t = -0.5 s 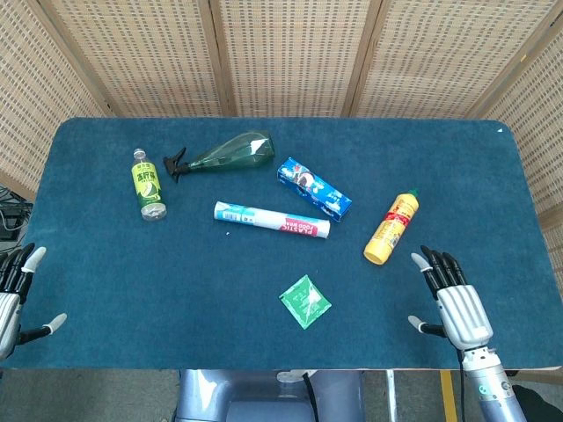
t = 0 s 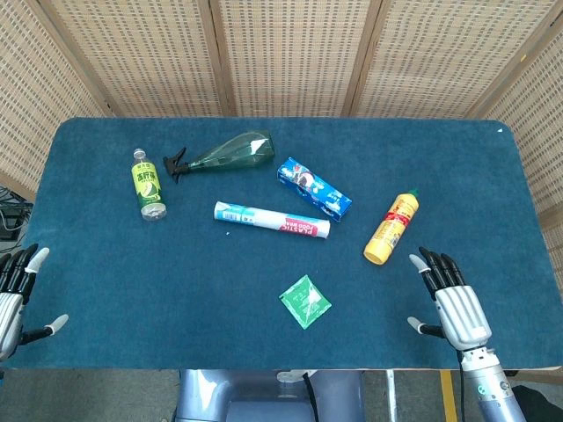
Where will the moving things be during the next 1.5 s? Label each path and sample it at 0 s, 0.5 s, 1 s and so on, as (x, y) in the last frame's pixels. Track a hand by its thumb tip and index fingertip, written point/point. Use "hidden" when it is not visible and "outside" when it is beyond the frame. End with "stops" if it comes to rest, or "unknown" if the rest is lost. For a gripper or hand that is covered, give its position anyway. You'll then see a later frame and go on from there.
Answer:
right hand: (409, 318)/(411, 256) (408, 320)/(410, 257) (399, 308)/(398, 248) (352, 313)/(335, 272)

